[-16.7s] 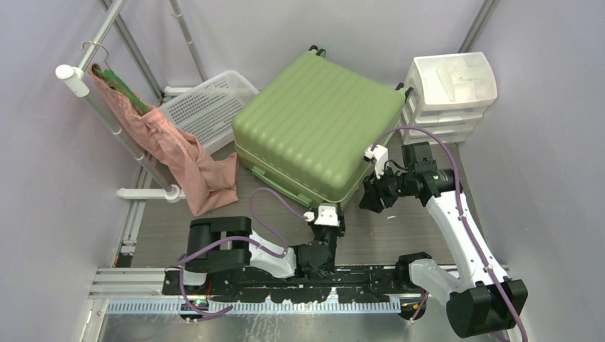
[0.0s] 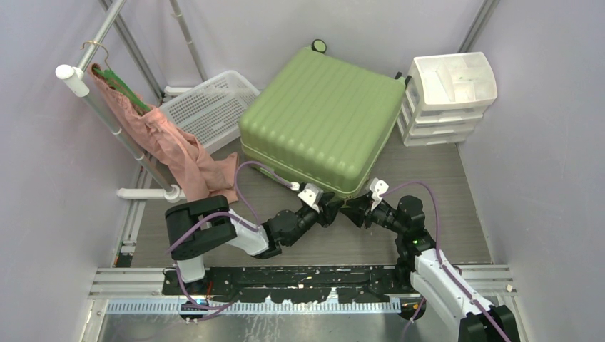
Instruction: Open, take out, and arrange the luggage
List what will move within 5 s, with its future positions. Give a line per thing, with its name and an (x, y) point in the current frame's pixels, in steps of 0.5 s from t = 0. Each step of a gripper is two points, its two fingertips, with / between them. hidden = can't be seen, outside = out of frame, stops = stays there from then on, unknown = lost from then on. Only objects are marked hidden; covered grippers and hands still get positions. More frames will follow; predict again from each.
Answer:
robot's left gripper: (336, 194)/(344, 200) (338, 197)/(345, 203) (341, 197)/(349, 202) (343, 198)/(347, 200) (346, 199)/(349, 201) (349, 201)/(349, 201) (343, 205)/(344, 205) (333, 208)/(334, 209) (330, 198)/(331, 199) (333, 194)/(334, 194) (333, 193)/(334, 194)
robot's right gripper: (340, 207)/(345, 200) (341, 207)/(345, 200) (341, 207)/(345, 200) (341, 207)/(346, 200) (341, 208)/(346, 200) (343, 208)/(348, 200) (348, 206)/(354, 198) (352, 199)/(356, 192) (350, 199)/(351, 195) stops

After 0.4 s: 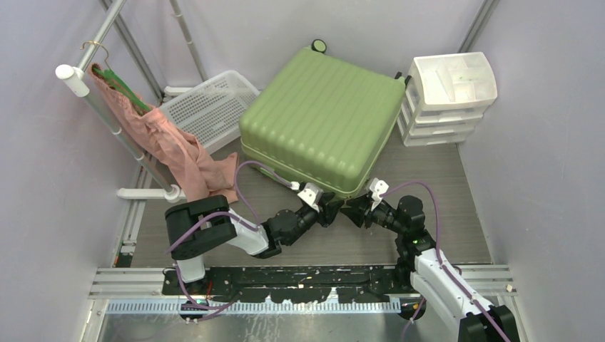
robot's left gripper: (337, 195)/(344, 200) (340, 198)/(347, 203) (342, 198)/(347, 200) (345, 199)/(348, 201) (349, 200)/(349, 200) (345, 204)/(345, 205) (334, 210)/(335, 211) (331, 199)/(332, 200) (333, 194)/(334, 195) stops
robot's right gripper: (341, 207)/(345, 200) (341, 207)/(345, 200) (341, 207)/(346, 200) (341, 208)/(346, 200) (342, 208)/(347, 200) (347, 206)/(352, 199) (352, 199)/(357, 192) (351, 197)/(353, 193) stops

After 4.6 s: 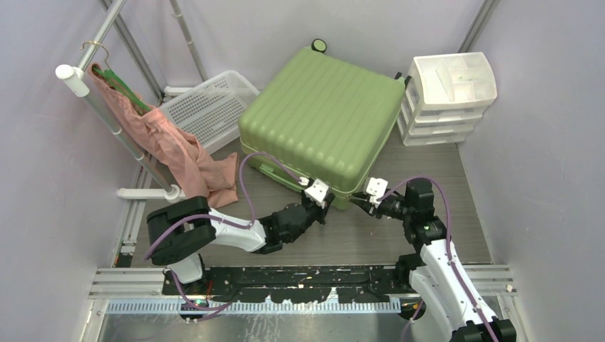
robot's left gripper: (333, 193)/(334, 194) (333, 193)/(334, 193) (338, 192)/(339, 193) (327, 203)/(332, 206) (332, 209)/(347, 218) (332, 207)/(349, 214) (342, 197)/(354, 200) (344, 199)/(348, 199) (352, 199)/(356, 201) (351, 198)/(358, 200) (345, 197)/(352, 198)
robot's right gripper: (350, 200)/(352, 194) (347, 198)/(348, 196) (336, 205)/(336, 204) (358, 194)/(359, 193) (377, 202)/(379, 199) stops

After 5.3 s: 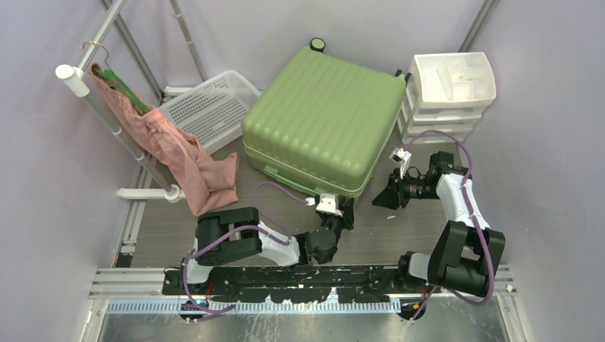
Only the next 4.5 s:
robot's left gripper: (346, 196)/(352, 197) (348, 197)/(350, 197) (349, 197)/(350, 197) (348, 198)/(354, 199) (347, 196)/(353, 197) (349, 197)/(350, 197) (339, 197)/(339, 197) (337, 209)/(346, 212) (340, 205)/(355, 209) (340, 201)/(352, 205)
robot's right gripper: (373, 202)/(375, 199) (373, 202)/(375, 199) (373, 202)/(375, 199) (373, 203)/(375, 200) (372, 203)/(375, 200) (373, 203)/(375, 200) (373, 203)/(375, 200) (369, 217)/(373, 205) stops

